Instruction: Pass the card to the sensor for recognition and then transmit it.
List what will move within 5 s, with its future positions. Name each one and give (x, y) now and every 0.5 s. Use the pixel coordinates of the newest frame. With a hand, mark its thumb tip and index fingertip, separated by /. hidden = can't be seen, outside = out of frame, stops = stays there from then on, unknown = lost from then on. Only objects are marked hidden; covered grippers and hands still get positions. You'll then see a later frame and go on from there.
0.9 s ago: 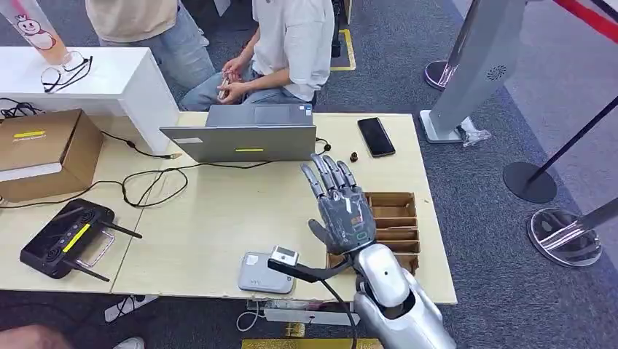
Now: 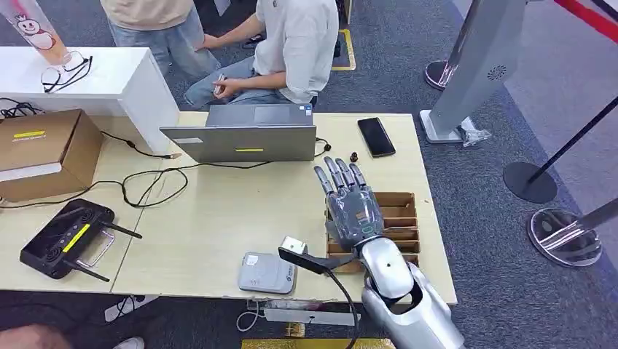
yellow patterned card: hidden hidden hidden hidden hidden hidden hidden hidden hidden (341, 199) (335, 183)
five-fingered robot hand: (328, 225)/(317, 169) (340, 226)/(329, 170) (348, 231)/(336, 174) (349, 228)/(338, 175) (350, 219)/(342, 174) (354, 212)/(346, 184) (356, 211)/(350, 189) (357, 209)/(353, 195) (357, 209)/(353, 194) (352, 200)/(349, 188) (350, 186)/(346, 177)
human hand on the left: (201, 44)/(195, 49) (192, 48)/(186, 54) outside (218, 72)/(211, 78) (227, 65)/(220, 70) (233, 71)/(227, 76) (235, 79)/(231, 87) (238, 88)/(235, 98) (237, 85)/(233, 95) (229, 75)/(222, 83) (237, 78)/(233, 86)
human hand on the right: (214, 83)/(212, 94) (221, 94)/(222, 102) (232, 94)/(230, 102) (224, 90)/(223, 100) (216, 80)/(212, 89) (217, 80)/(214, 89) (228, 87)/(225, 95) (238, 94)/(236, 101) (235, 91)/(232, 98) (222, 81)/(221, 89) (222, 59)/(216, 71)

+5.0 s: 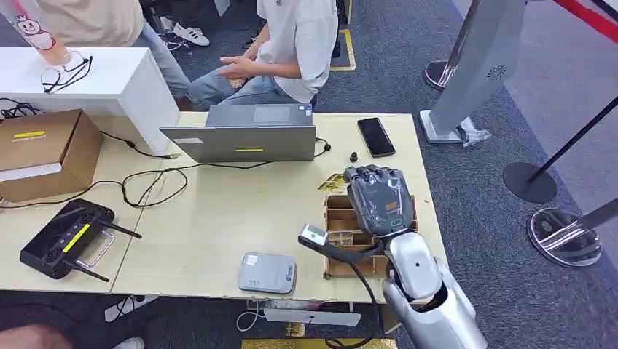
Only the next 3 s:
yellow patterned card: (335, 183) (326, 173) (318, 156) (304, 146) (296, 135) (285, 118) (271, 93)
five-fingered robot hand: (350, 186)/(346, 177) (345, 177)/(341, 169) (338, 162)/(335, 152) (324, 150)/(321, 139) (314, 150)/(312, 123) (300, 156)/(306, 112) (282, 170)/(303, 109)
human hand on the left: (237, 78)/(233, 86) (248, 83)/(241, 93) (251, 85)/(245, 97) (244, 88)/(236, 95) (244, 86)/(236, 94) (248, 83)/(242, 93) (259, 80)/(255, 92)
human hand on the right: (222, 59)/(216, 71) (300, 46)/(269, 67) (323, 100)/(320, 124) (306, 135)/(291, 158) (294, 129)/(279, 143) (281, 114)/(270, 124) (267, 85)/(266, 100)

